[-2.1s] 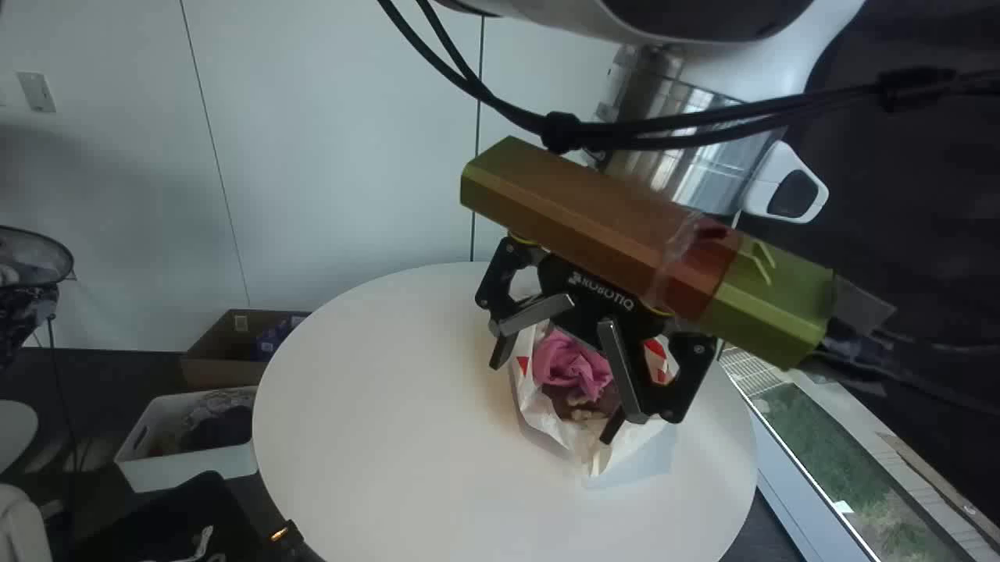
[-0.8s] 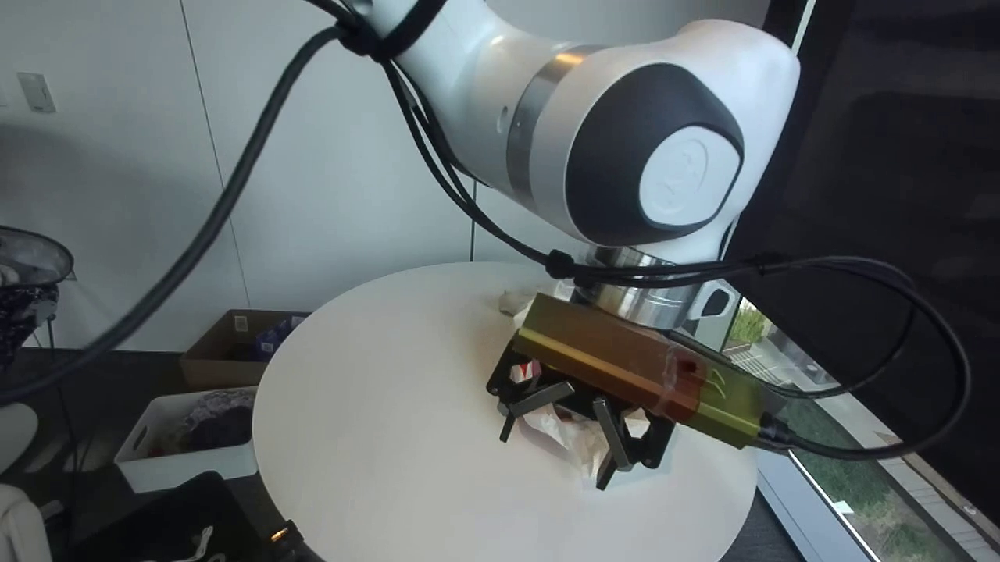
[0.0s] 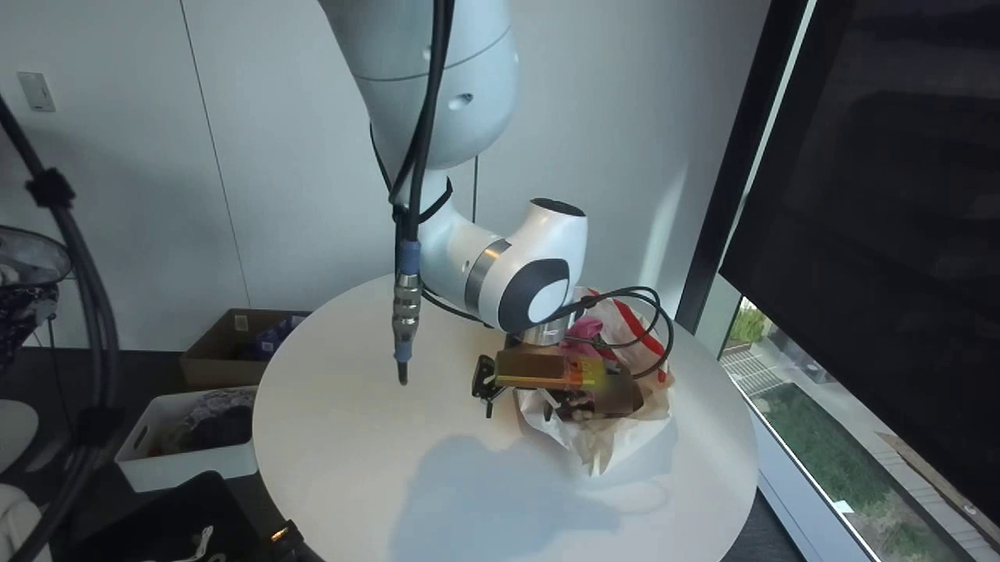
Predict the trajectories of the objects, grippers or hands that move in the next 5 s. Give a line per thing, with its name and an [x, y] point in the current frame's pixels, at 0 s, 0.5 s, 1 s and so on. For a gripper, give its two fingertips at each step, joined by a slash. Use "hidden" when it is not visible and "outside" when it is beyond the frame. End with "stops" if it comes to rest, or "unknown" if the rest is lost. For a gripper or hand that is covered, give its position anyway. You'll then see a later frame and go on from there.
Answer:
pink cloth: [575, 365] [575, 366] [575, 372] [575, 377] [572, 368] [538, 342] [430, 295] [366, 368] [349, 440] [353, 453] [353, 453]
gripper: [544, 418]/[491, 416] [582, 357]/[535, 370] [600, 370]/[556, 388] [584, 388]/[558, 399] [584, 373]/[578, 375] [553, 343]/[547, 344] [447, 299]/[440, 299] [368, 377]/[361, 376] [366, 462]/[355, 463] [408, 437]/[368, 437] [505, 389]/[454, 384]

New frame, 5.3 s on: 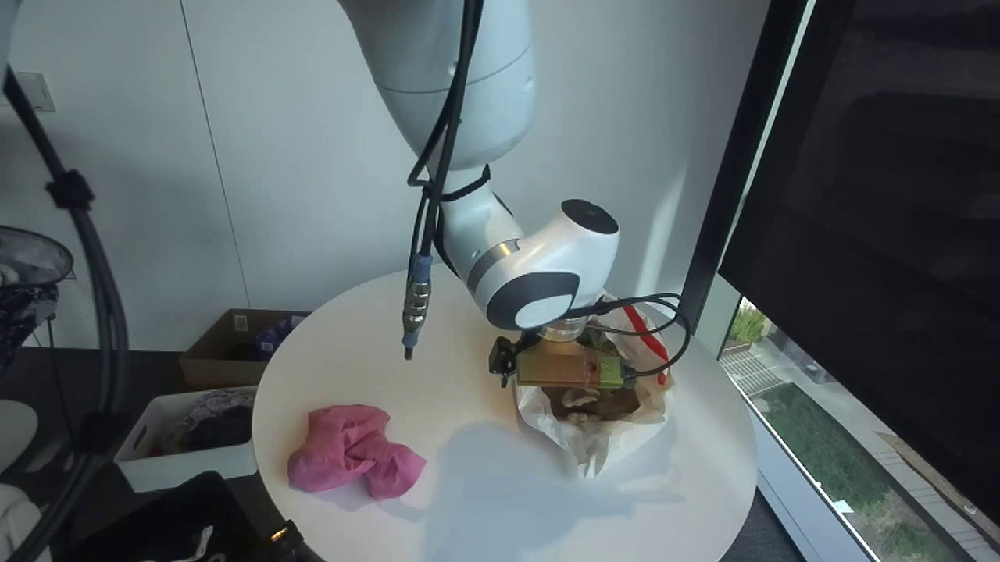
brown plush animal: [591, 400] [593, 402] [598, 409] [595, 408] [601, 412] [603, 413] [606, 415] stops
gripper: [555, 386]/[505, 385] [584, 387]/[537, 400] [602, 393]/[557, 410] [593, 396]/[570, 405] [596, 403]/[588, 406] [601, 374]/[593, 377] [619, 306]/[610, 310] [593, 333]/[569, 341] [601, 398]/[550, 417] [617, 412]/[578, 446] [632, 379]/[605, 420]

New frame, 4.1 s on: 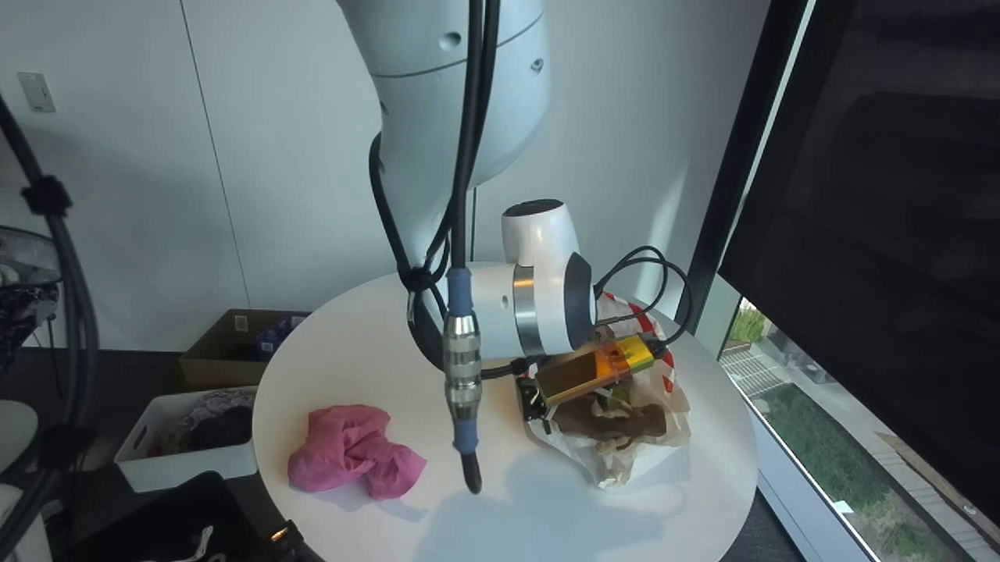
brown plush animal: [606, 415] [610, 416] [614, 416] [617, 416] [614, 405] [601, 388] [547, 386] [508, 343] [406, 386] [404, 414] [404, 434]
green toy fruit: [614, 390] hidden hidden hidden hidden [613, 390] [619, 361] stops
gripper: [600, 406]/[549, 428] [623, 407]/[589, 445] [633, 380]/[609, 418] [625, 416]/[614, 435] [621, 408]/[617, 415] [614, 379]/[609, 385] [562, 377]/[556, 382] [531, 324]/[526, 329] [420, 388]/[413, 391] [378, 426]/[362, 432] [495, 368]/[454, 388]

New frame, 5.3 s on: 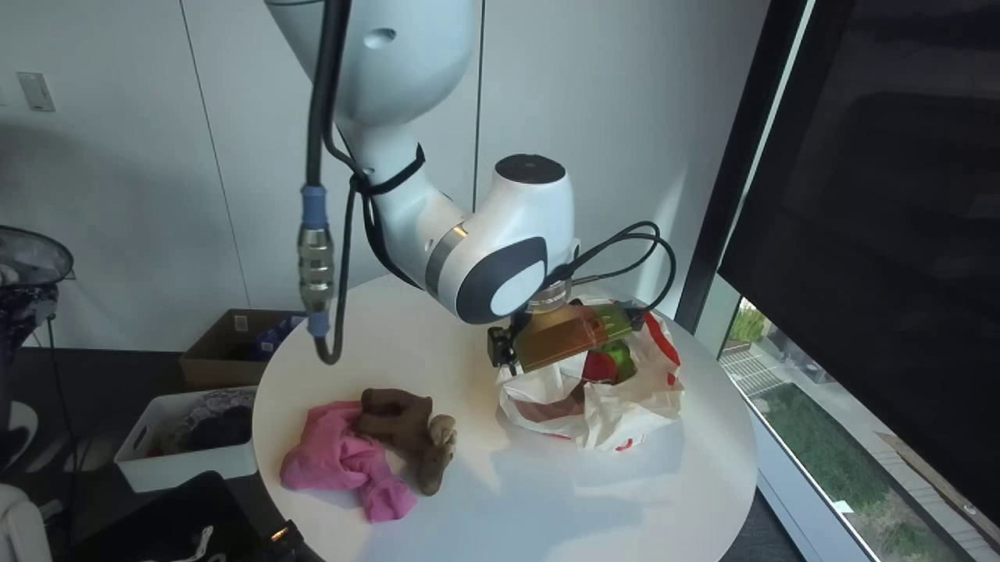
red plush radish with green leaves: [602, 357] [602, 357] hidden hidden hidden hidden [601, 385] [564, 383] [538, 372] [524, 408] [525, 412]
white and red plastic bag: [592, 372] [592, 372] [592, 372] [594, 375] [594, 378] [606, 386] [609, 389] [597, 385] [590, 382] stops
green toy fruit: [619, 361] [619, 361] [619, 361] hidden hidden hidden hidden hidden [602, 387] [605, 378] [607, 378]
gripper: [562, 352]/[512, 371] [594, 351]/[549, 369] [623, 343]/[584, 367] [612, 353]/[575, 377] [600, 368]/[575, 386] [600, 379]/[592, 385] [601, 395]/[594, 399] [547, 379]/[539, 382] [526, 367]/[519, 370] [539, 355]/[508, 373] [551, 364]/[508, 390]

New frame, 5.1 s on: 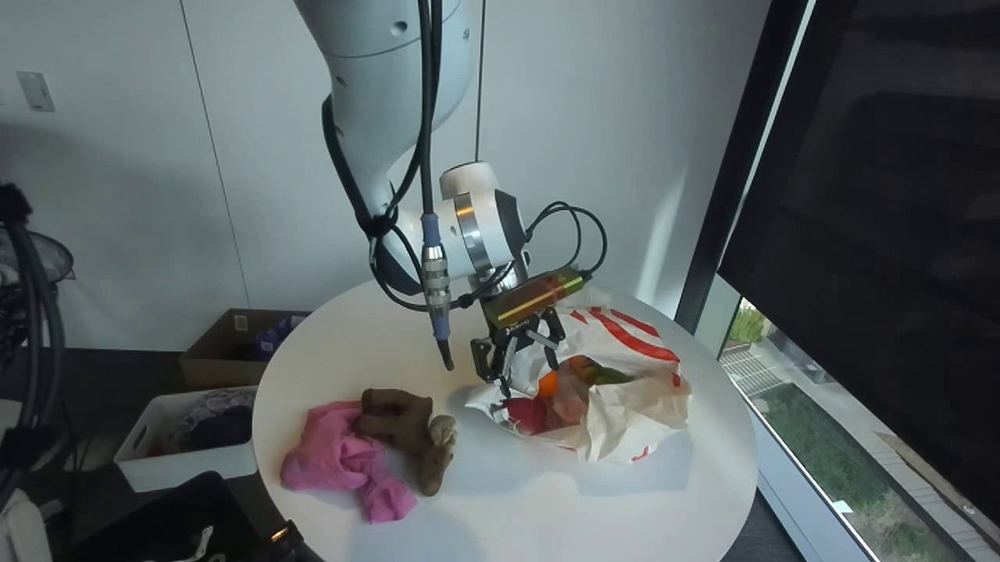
gripper: [554, 369]/[510, 394] [575, 389]/[533, 416] [583, 393]/[544, 419] [569, 387]/[528, 406] [566, 385]/[525, 403] [546, 386]/[505, 400] [538, 389]/[496, 400] [536, 404]/[500, 412] [524, 408]/[511, 410] [535, 421]/[530, 422] [543, 417]/[539, 420]

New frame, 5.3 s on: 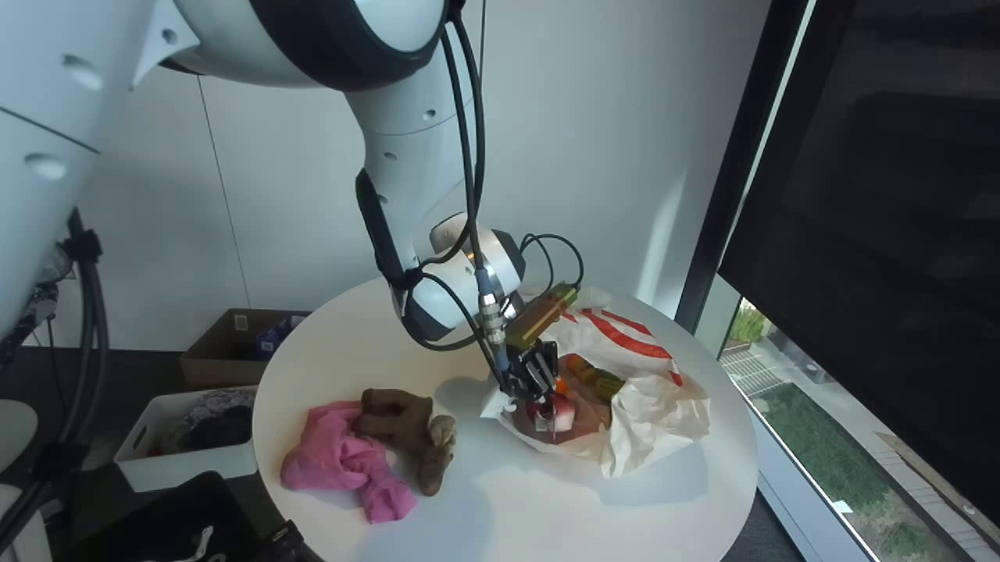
red plush radish with green leaves: [550, 411] [597, 368] [570, 358] [508, 356] [467, 349] [446, 347] [431, 351] [419, 360] [408, 372] stops
orange fruit: [555, 387] [581, 394] [592, 398] stops
gripper: [556, 404]/[553, 408] [606, 358]/[604, 363] [578, 344]/[576, 348] [508, 344]/[504, 347] [463, 346]/[458, 349] [431, 353]/[426, 355] [417, 351]/[412, 351] [407, 366]/[392, 365] [438, 357]/[397, 354] [500, 334]/[452, 320] [553, 354]/[502, 329]

